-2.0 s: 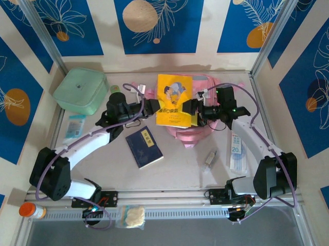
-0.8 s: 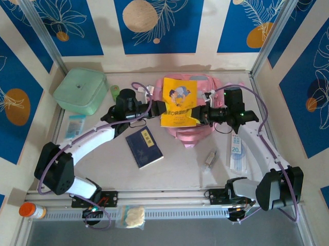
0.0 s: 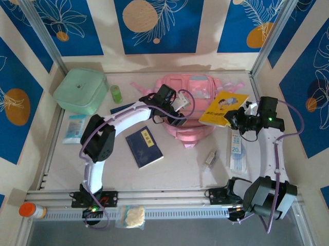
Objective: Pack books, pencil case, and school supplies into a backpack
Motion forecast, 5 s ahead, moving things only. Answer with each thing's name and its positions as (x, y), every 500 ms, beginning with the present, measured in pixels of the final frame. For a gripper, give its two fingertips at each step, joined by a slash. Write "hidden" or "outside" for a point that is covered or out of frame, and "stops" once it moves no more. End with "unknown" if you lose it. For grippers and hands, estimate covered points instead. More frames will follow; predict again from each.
yellow illustrated book: (224, 109) (224, 110) (224, 111) (225, 114) (223, 121) (211, 124) (192, 118) (186, 111) (184, 111) (184, 110) (186, 104)
pink backpack: (189, 108) (189, 108) (189, 108) (184, 111) (183, 113) (184, 115) (184, 115) (183, 113) stops
dark blue book with yellow label: (129, 115) (129, 115) (129, 115) (126, 115) (124, 116) (122, 117) stops
left gripper: (186, 122)/(182, 125) (189, 124)/(186, 127) (188, 122)/(186, 124) (183, 119)/(181, 121) (183, 108)/(182, 110) (184, 100)/(182, 101) (184, 99)/(182, 100) (181, 97)/(180, 98) stops
right gripper: (221, 117)/(222, 119) (221, 119)/(223, 121) (221, 119)/(222, 121) (221, 121)/(222, 124) (219, 130)/(221, 132) (209, 132)/(211, 134) (192, 123)/(194, 125) (186, 117)/(187, 119) (191, 118)/(195, 125) (184, 129)/(186, 131) (194, 114)/(195, 116)

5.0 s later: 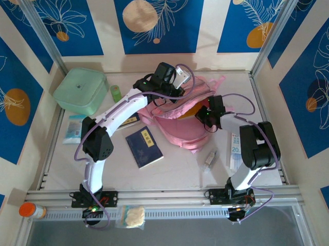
navy book with yellow label: (144, 147) (144, 147) (144, 147) (144, 147) (144, 147) (142, 148) (139, 149) (139, 149) (138, 149) (138, 148) (140, 141)
left gripper: (181, 97)/(179, 98) (181, 104)/(179, 106) (173, 116)/(170, 120) (159, 132)/(155, 137) (145, 148)/(140, 155) (141, 153)/(135, 160) (138, 154)/(131, 162) (137, 154)/(129, 162) (137, 154)/(129, 162) (137, 154)/(129, 162) (136, 146)/(130, 152)
right gripper: (194, 114)/(195, 116) (203, 119)/(205, 121) (196, 127)/(197, 130) (178, 136)/(179, 140) (159, 145)/(161, 151) (148, 148)/(155, 154) (146, 147)/(153, 154) (142, 147)/(151, 153) (141, 146)/(149, 152) (143, 146)/(146, 150) (145, 140)/(147, 143)

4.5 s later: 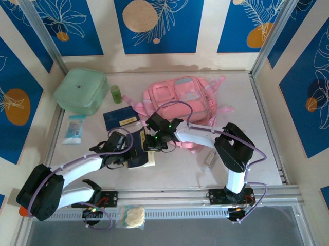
navy book with yellow label: (138, 148) (140, 141) (142, 133) (150, 121) (152, 114) (157, 108) (160, 106) (160, 108) (173, 110) (193, 114) (213, 118)
left gripper: (137, 154)/(129, 162) (136, 146)/(130, 152) (134, 138)/(132, 143) (141, 126)/(140, 129) (147, 120)/(146, 122) (153, 114)/(152, 116) (156, 113)/(154, 114) (156, 114)/(155, 116) (163, 118)/(161, 120) (174, 124)/(171, 127) (185, 130)/(181, 134)
right gripper: (143, 146)/(146, 150) (145, 140)/(147, 143) (147, 133)/(148, 136) (158, 123)/(159, 125) (164, 118)/(166, 122) (166, 117)/(171, 124) (167, 117)/(173, 124) (168, 119)/(171, 123) (179, 121)/(180, 124) (195, 124)/(197, 126) (212, 127)/(213, 129)

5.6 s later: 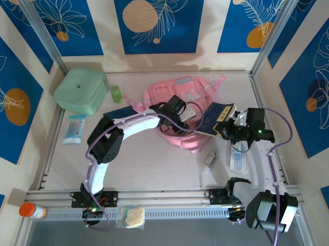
navy book with yellow label: (215, 120) (217, 121) (219, 123) (221, 124) (208, 120) (195, 117) (185, 113) (184, 110) (183, 106) hidden hidden
left gripper: (188, 131)/(185, 134) (186, 124)/(183, 126) (184, 117)/(181, 119) (181, 110)/(180, 112) (181, 109)/(179, 111) (180, 107)/(178, 110) (179, 107)/(177, 109) (178, 106)/(177, 108) (178, 106)/(176, 108) (172, 108)/(170, 111) (163, 113)/(160, 116)
right gripper: (213, 128)/(214, 130) (215, 130)/(216, 132) (216, 133)/(218, 135) (218, 135)/(220, 137) (210, 130)/(213, 134) (201, 125)/(206, 130) (194, 121)/(200, 127) (192, 119)/(197, 124) (191, 118)/(194, 121) (186, 119)/(188, 121) (178, 122)/(180, 124)

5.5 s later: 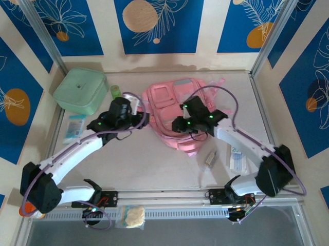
dark blue book with yellow label: hidden (120, 120) (120, 120) (120, 120) (129, 128) (129, 128) (129, 128) (130, 134) (134, 139) (133, 139) (130, 139)
left gripper: (153, 118)/(151, 122) (120, 121)/(118, 125) (113, 116)/(111, 119) (114, 122)/(112, 125) (128, 135)/(126, 137) (134, 119)/(132, 121) (136, 114)/(134, 116) (134, 130)/(133, 132) (134, 143)/(131, 148) (130, 145)/(125, 150) (129, 145)/(122, 152)
right gripper: (170, 125)/(172, 128) (143, 122)/(144, 125) (141, 121)/(142, 125) (144, 122)/(146, 125) (146, 123)/(148, 126) (145, 128)/(147, 131) (145, 128)/(146, 132) (145, 129)/(147, 133) (142, 137)/(149, 142) (136, 135)/(145, 141) (133, 135)/(142, 141)

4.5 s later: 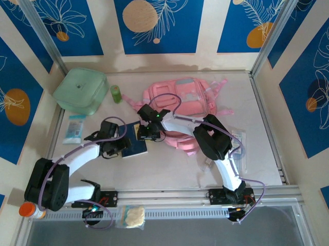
dark blue book with yellow label: (133, 139) (130, 139) (129, 139) (129, 138) (129, 138) (133, 131) (140, 123) (146, 115) (148, 114) (150, 112) (151, 111)
left gripper: (130, 145)/(125, 150) (129, 145)/(122, 152) (127, 146)/(120, 153) (127, 146)/(120, 153) (128, 146)/(120, 153) (132, 138)/(126, 145) (136, 129)/(133, 134) (141, 120)/(140, 123) (143, 119)/(142, 121) (146, 118)/(145, 120) (148, 116)/(147, 118)
right gripper: (136, 135)/(145, 141) (133, 135)/(142, 141) (131, 135)/(140, 141) (129, 134)/(137, 139) (131, 133)/(134, 137) (137, 128)/(140, 132) (145, 122)/(147, 125) (153, 116)/(154, 119) (154, 117)/(158, 122) (156, 119)/(162, 125) (158, 119)/(164, 126)

